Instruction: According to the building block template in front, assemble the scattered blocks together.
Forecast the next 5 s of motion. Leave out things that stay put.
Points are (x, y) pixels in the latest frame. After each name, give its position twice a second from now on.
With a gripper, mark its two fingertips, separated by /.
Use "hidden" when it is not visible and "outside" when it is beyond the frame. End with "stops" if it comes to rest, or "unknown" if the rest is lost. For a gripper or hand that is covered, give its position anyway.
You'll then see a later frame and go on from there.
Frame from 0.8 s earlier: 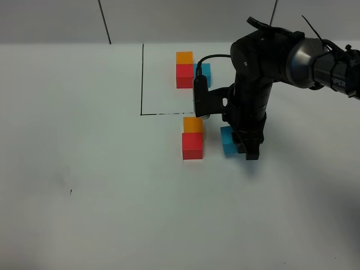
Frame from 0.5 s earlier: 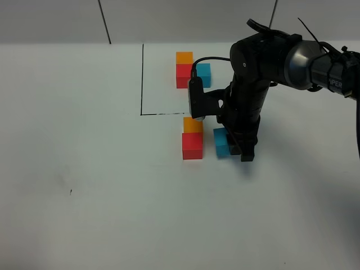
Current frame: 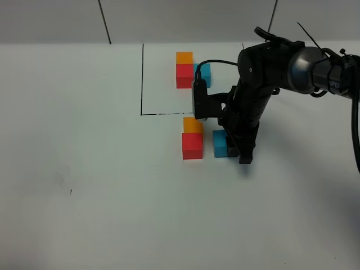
blue cube: (223, 143) (221, 145) (218, 145) (216, 145) (215, 145) (215, 145) (214, 145) stops
black gripper: (231, 155)/(229, 138) (229, 156)/(228, 140) (226, 157)/(225, 140) (223, 157)/(223, 140) (223, 157)/(222, 140) (222, 157)/(222, 140) (221, 158)/(221, 140) stops

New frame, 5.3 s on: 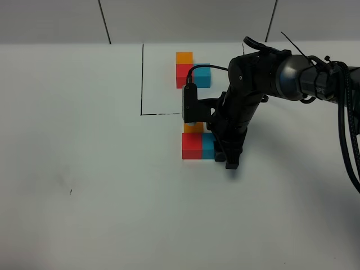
black gripper: (219, 159)/(219, 141) (219, 159)/(219, 141) (219, 160)/(219, 142) (223, 161)/(223, 144) (240, 155)/(240, 140) (325, 116)/(324, 104) outside outside outside outside outside

